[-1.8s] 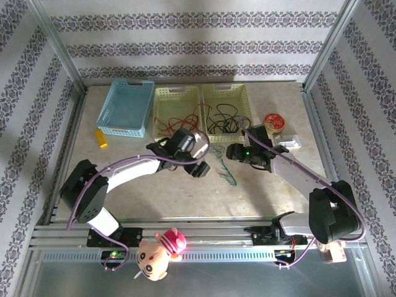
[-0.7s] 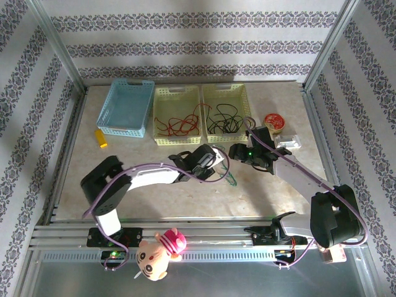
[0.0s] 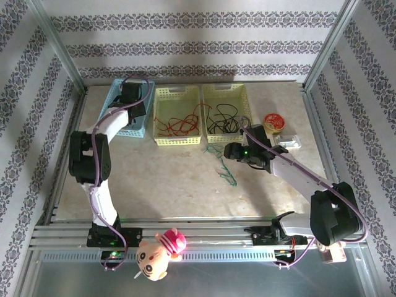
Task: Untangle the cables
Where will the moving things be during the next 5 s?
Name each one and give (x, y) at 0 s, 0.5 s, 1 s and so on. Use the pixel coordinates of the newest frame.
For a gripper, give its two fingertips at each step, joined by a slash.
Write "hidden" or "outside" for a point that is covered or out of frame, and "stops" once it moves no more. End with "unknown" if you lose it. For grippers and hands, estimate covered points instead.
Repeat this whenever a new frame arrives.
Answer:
long green cable: (227, 173) (226, 173) (226, 173) (232, 162) (231, 152) (227, 149) (227, 148) (227, 150) (225, 152) (222, 153) (221, 148)
robot's left gripper: (135, 109)/(135, 109) (167, 115)/(187, 123) (189, 151)/(207, 160) (193, 152)/(210, 162) (215, 154)/(225, 161) (224, 152)/(226, 153) (222, 150)/(222, 150) (222, 153)/(222, 153) (220, 160)/(220, 160) (216, 159)/(216, 159) (215, 153)/(215, 153)
robot's right gripper: (226, 152)/(237, 154) (223, 160)/(234, 162) (224, 174)/(229, 174) (234, 161)/(235, 161) (231, 153)/(231, 153) (227, 151)/(228, 151) (229, 148)/(230, 148) (234, 145)/(235, 145) (219, 139)/(219, 139) (224, 122)/(233, 125) (233, 135)/(238, 136)

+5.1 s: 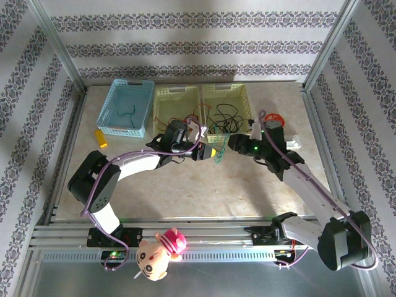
long green cable: (221, 147) (222, 142) (220, 139) (217, 137) (214, 128) (181, 116) (151, 105) (136, 104) stops
robot's left gripper: (214, 152)/(214, 152) (215, 150)/(215, 150) (213, 149)/(213, 149) (205, 144)/(205, 144) (202, 135)/(202, 135) (168, 117)/(168, 117) (127, 106)/(127, 106) (109, 95)/(125, 84) (137, 136)/(157, 130) (143, 139)/(162, 132) (143, 135)/(162, 128)
robot's right gripper: (228, 140)/(233, 141) (222, 145)/(226, 146) (230, 142)/(230, 142) (233, 145)/(233, 145) (233, 146)/(239, 147) (236, 142)/(244, 144) (224, 148)/(233, 149) (222, 150)/(232, 150) (219, 155)/(229, 156) (214, 152)/(224, 152) (220, 153)/(222, 154)

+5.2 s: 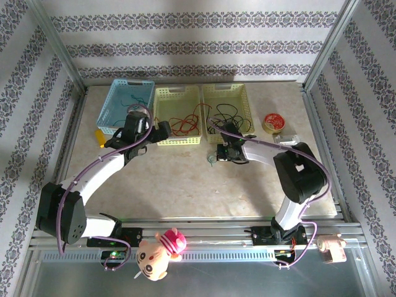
looped green cable: (213, 158) (220, 150) (212, 148) (206, 141) (201, 133) (167, 110) (137, 110) (132, 114) stops
robot's left gripper: (147, 133)/(167, 128) (181, 137)/(198, 141) (199, 142)/(209, 146) (207, 143)/(207, 143) (194, 133)/(194, 133) (156, 117)/(156, 117) (124, 107)/(124, 107) (108, 107)/(123, 93) (84, 143)/(105, 131) (93, 153)/(114, 145) (110, 142)/(131, 139)
robot's right gripper: (223, 155)/(223, 155) (229, 149)/(229, 149) (220, 146)/(220, 146) (220, 144)/(220, 144) (236, 138)/(236, 138) (233, 135)/(242, 139) (220, 142)/(228, 145) (229, 139)/(239, 142) (258, 141)/(281, 144) (257, 138)/(279, 138) (259, 134)/(280, 135)

